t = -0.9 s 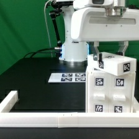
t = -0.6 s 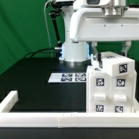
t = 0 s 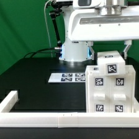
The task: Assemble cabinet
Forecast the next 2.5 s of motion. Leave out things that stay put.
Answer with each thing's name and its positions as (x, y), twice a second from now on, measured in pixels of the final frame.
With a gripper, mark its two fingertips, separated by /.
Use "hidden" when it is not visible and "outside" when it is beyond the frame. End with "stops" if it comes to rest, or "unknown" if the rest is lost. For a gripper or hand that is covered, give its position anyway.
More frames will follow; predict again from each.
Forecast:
white cabinet top: (111, 63) (107, 62) (110, 62) (113, 61) (112, 61) (110, 62)
white cabinet body with doors: (110, 92) (110, 91) (111, 90) (113, 90) (112, 89) (108, 89)
gripper: (98, 59)/(120, 59) (98, 59)/(119, 58) (104, 58)/(121, 59) (108, 58)/(119, 59) (112, 57)/(113, 60) (114, 57)/(110, 60)

